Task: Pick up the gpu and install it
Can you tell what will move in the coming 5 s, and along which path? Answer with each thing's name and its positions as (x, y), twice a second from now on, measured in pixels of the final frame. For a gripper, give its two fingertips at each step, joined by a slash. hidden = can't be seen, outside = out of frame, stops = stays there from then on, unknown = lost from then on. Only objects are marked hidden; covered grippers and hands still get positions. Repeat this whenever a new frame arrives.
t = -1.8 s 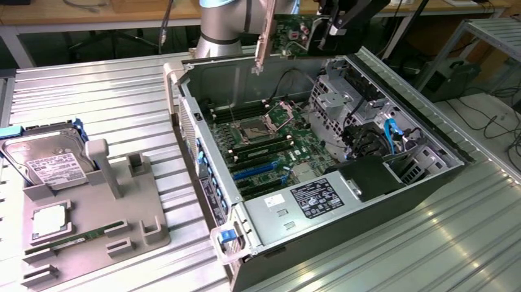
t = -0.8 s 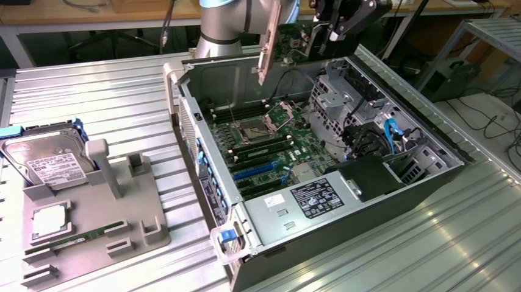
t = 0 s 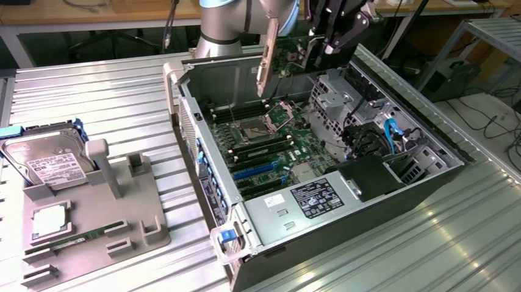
green graphics card with metal bracket: (307, 55) (304, 61) (302, 67) (299, 72) (297, 76) (294, 81) (292, 84) (290, 84) (288, 89) (287, 93) (285, 97)
gripper: (314, 57)/(320, 64) (311, 63)/(318, 70) (307, 68)/(314, 74) (306, 73)/(312, 80) (304, 78)/(310, 84) (303, 82)/(309, 88) (302, 85)/(307, 92) (298, 85)/(303, 92) (297, 89)/(302, 95) (295, 93)/(300, 100) (293, 97)/(298, 104)

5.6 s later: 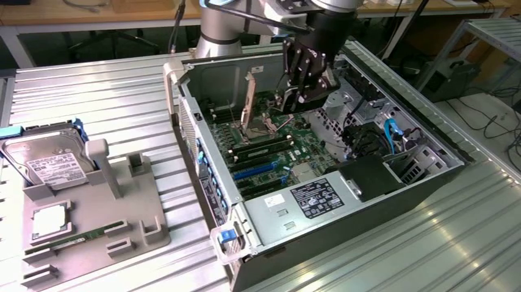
green graphics card with metal bracket: (282, 102) (280, 109) (276, 114) (273, 118) (271, 122) (268, 126) (266, 131) (266, 136) (266, 139) (262, 143) (261, 144)
gripper: (291, 103)/(296, 110) (289, 108)/(294, 114) (286, 113)/(291, 120) (281, 118)/(286, 125) (279, 120)/(284, 127) (278, 125)/(282, 132) (273, 129)/(277, 136) (272, 134)/(276, 141) (272, 139)/(276, 146) (269, 142)/(273, 149) (268, 143)/(272, 150)

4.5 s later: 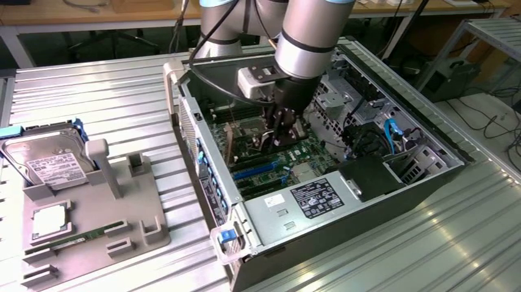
green graphics card with metal bracket: (262, 143) (261, 144) (259, 146) (259, 148) (258, 151) (257, 153) (257, 154) stops
gripper: (269, 142)/(273, 149) (268, 143)/(272, 150) (267, 144)/(271, 151) (267, 146)/(271, 153) (265, 148)/(269, 155) (266, 152)/(269, 159) (266, 153)/(270, 160) stops

